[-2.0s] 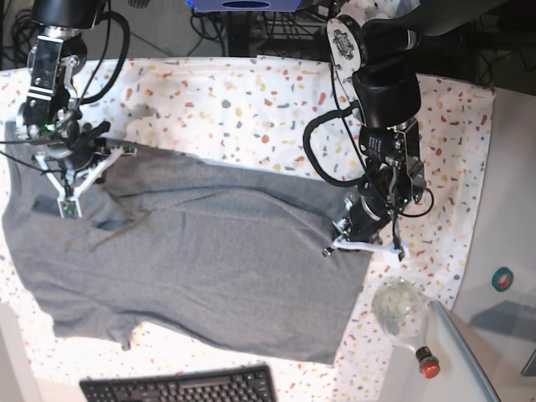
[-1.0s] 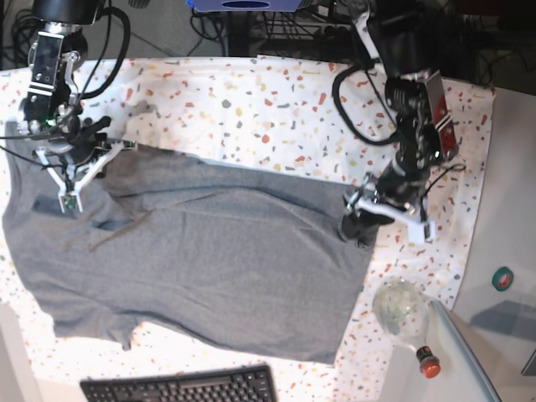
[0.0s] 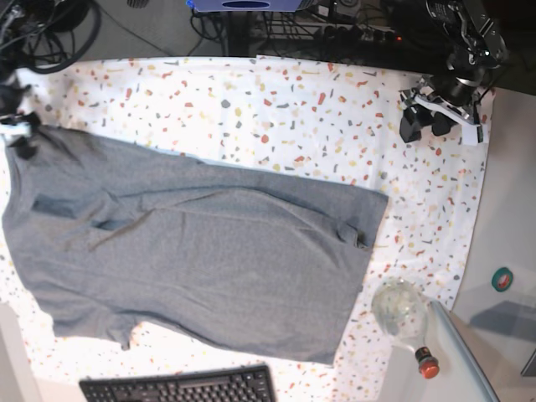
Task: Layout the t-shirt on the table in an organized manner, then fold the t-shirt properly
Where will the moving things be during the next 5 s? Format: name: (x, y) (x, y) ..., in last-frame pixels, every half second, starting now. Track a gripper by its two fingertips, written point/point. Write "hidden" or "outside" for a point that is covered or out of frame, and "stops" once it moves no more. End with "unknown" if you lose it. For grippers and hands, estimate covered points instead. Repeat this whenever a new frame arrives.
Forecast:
grey t-shirt: (188, 248) (188, 248) (188, 248) (188, 248) (188, 248) (188, 248) (188, 248) (189, 247) (202, 236) (204, 230) (204, 219)
robot's left gripper: (436, 135)/(409, 141) (444, 135)/(417, 140) (443, 128)/(417, 133) (445, 117)/(419, 122) (423, 148)/(399, 156) (410, 189)/(387, 205) (393, 199)/(373, 216) (376, 199)/(374, 200) (391, 176)/(389, 177) (391, 168)/(390, 169) (394, 164)/(392, 165)
robot's right gripper: (19, 159)/(12, 146) (1, 144)/outside (23, 162)/(4, 152) (32, 196)/(10, 190) (44, 176)/(22, 169) (33, 165)/(14, 153) (19, 163)/(3, 149) (26, 134)/(23, 114) (25, 146)/(26, 127) (27, 136)/(27, 135) (8, 147)/(8, 146)

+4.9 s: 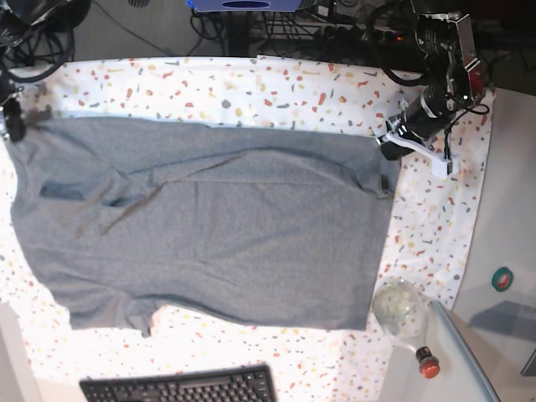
grey t-shirt: (204, 220) (208, 213) (212, 205) (218, 190) (219, 182) (205, 227) (184, 316) (175, 340) (184, 253) (194, 217) (204, 193)
robot's left gripper: (390, 158)/(388, 158) (406, 149)/(404, 150) (411, 142)/(409, 143) (429, 124)/(427, 125) (428, 122)/(426, 123) (390, 235)/(388, 236) outside (364, 315)/(363, 316) (373, 188)/(372, 189) (400, 137)/(398, 137) (421, 114)/(420, 115)
robot's right gripper: (11, 140)/(11, 139) (4, 137)/(4, 136) (4, 126)/(4, 125) (16, 122)/(16, 121) (7, 124)/(7, 123) outside outside outside (1, 159)/(0, 158) (6, 130)/(5, 129) (14, 104)/(13, 103)

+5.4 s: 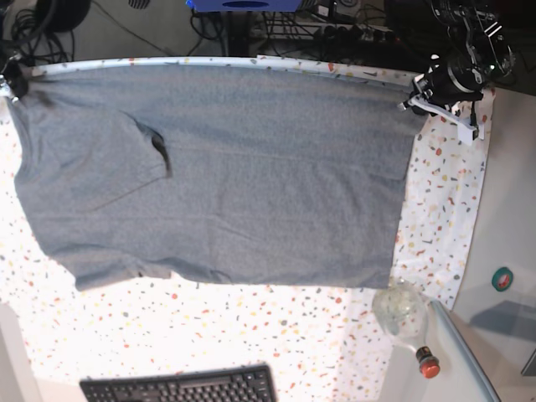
robot's left gripper: (421, 109)/(419, 110) (458, 92)/(436, 109) (482, 96)/(468, 110) (480, 96)/(480, 96) (481, 95)/(481, 95) (480, 96)/(480, 96) (481, 96)/(480, 96) (481, 94)/(481, 94) (481, 88)/(481, 88) stops
robot's right gripper: (14, 98)/(14, 97) (9, 93)/(3, 74) outside (18, 227)/(0, 215) (23, 205)/(21, 203) (34, 199)/(32, 198) (59, 162)/(57, 161) (51, 250)/(34, 240) (69, 242)/(52, 233) (56, 234)/(40, 225) (55, 229)/(50, 226)

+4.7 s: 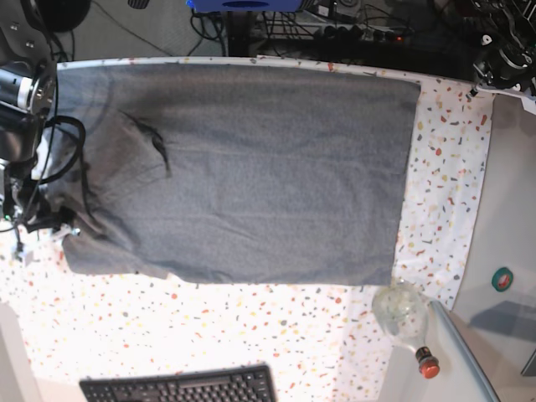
grey t-shirt: (219, 172) (219, 172) (219, 173) (219, 173) (217, 168) (216, 162) (214, 157) stops
robot's left gripper: (483, 87)/(483, 87) (483, 90)/(483, 90) (449, 172)/(422, 189) (413, 209)/(381, 224) (389, 212)/(389, 212) (417, 176)/(417, 176) (407, 137)/(406, 137) (460, 152)/(434, 169) (433, 191)/(407, 206) (422, 196)/(399, 207) (404, 210)/(403, 211)
robot's right gripper: (64, 235)/(47, 225) (52, 227)/(52, 227) (54, 260)/(54, 260) (52, 260)/(51, 260) (51, 259)/(51, 259) (52, 256)/(51, 256) (53, 251)/(53, 251) stops

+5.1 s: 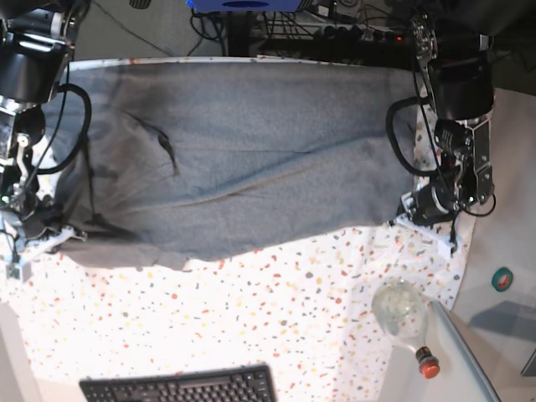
grey t-shirt: (215, 158) (216, 166) (216, 170) (215, 165) (213, 159) (212, 150) (211, 142) (211, 134) (211, 129) stops
robot's left gripper: (404, 222)/(403, 223) (408, 274)/(407, 274) (406, 269)/(405, 270) (406, 250)/(404, 251) (412, 232)/(410, 232) (414, 204)/(412, 205) (412, 184)/(411, 184) (422, 157)/(420, 157) (423, 158)/(421, 158) (421, 147)/(419, 147) (421, 142)/(419, 142)
robot's right gripper: (52, 254)/(51, 254) (46, 278)/(46, 278) (58, 269)/(57, 269) (50, 274)/(49, 274) (42, 265)/(42, 265) (33, 233)/(32, 233) (25, 208)/(24, 208) (27, 187)/(27, 187) (28, 180)/(28, 180) (37, 167)/(36, 167) (33, 174)/(20, 172)

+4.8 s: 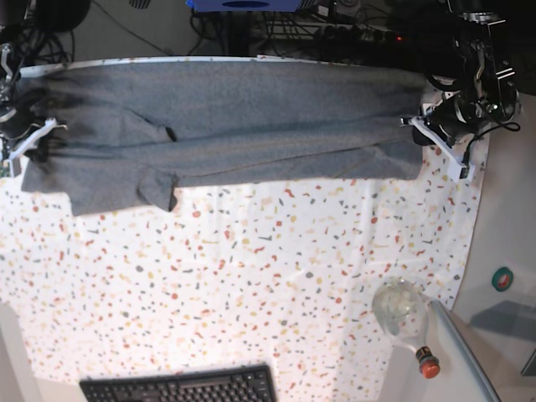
grey t-shirt: (213, 126) (213, 126) (213, 126) (213, 126) (213, 126) (214, 126) (216, 125) (216, 125) (216, 125) (216, 125) (205, 137)
robot's left gripper: (420, 141)/(418, 141) (436, 145)/(410, 147) (518, 121)/(498, 136) (513, 115)/(492, 127) (510, 112)/(490, 124) (511, 112)/(490, 124) (514, 118)/(494, 130) (515, 119)/(494, 130) (440, 130)/(437, 130) (403, 138)/(403, 138) (365, 152)/(365, 152)
robot's right gripper: (40, 165)/(40, 165) (31, 202)/(7, 197) (76, 242)/(54, 235) (77, 230)/(55, 222) (86, 222)/(78, 219) (81, 204)/(80, 204) (82, 147)/(82, 147) (94, 127)/(76, 120) (60, 141)/(60, 141) (64, 131)/(64, 131) (46, 173)/(46, 173)

